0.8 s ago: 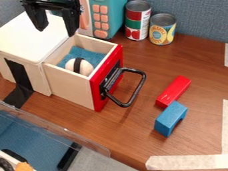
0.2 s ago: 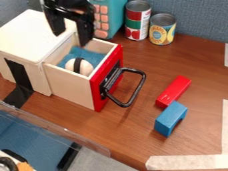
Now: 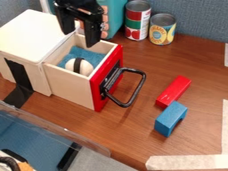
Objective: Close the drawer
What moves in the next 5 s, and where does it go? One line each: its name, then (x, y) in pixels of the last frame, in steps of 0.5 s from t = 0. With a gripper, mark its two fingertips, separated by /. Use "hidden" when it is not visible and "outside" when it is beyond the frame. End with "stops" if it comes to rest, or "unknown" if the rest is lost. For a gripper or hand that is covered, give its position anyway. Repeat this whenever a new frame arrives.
wooden drawer with red front: (88, 72) (88, 72) (88, 72) (88, 72) (88, 72) (88, 72) (88, 72) (88, 72) (82, 70) (74, 67) (66, 64)
black robot gripper: (68, 34)/(91, 46) (92, 31)/(99, 45) (114, 39)/(113, 54) (129, 46)/(126, 63) (139, 57)/(137, 76) (149, 68)/(147, 88) (152, 73)/(150, 93) (149, 82)/(146, 102) (141, 86)/(138, 106) (133, 83)/(128, 104) (124, 83)/(119, 104)

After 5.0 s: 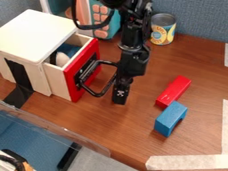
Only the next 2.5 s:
wooden drawer with red front: (66, 64) (54, 60) (47, 58) stops
black robot gripper: (124, 83)/(119, 104) (109, 81)/(103, 102) (94, 79)/(89, 101) (94, 78)/(91, 100) (103, 80)/(108, 101) (110, 81)/(122, 102)

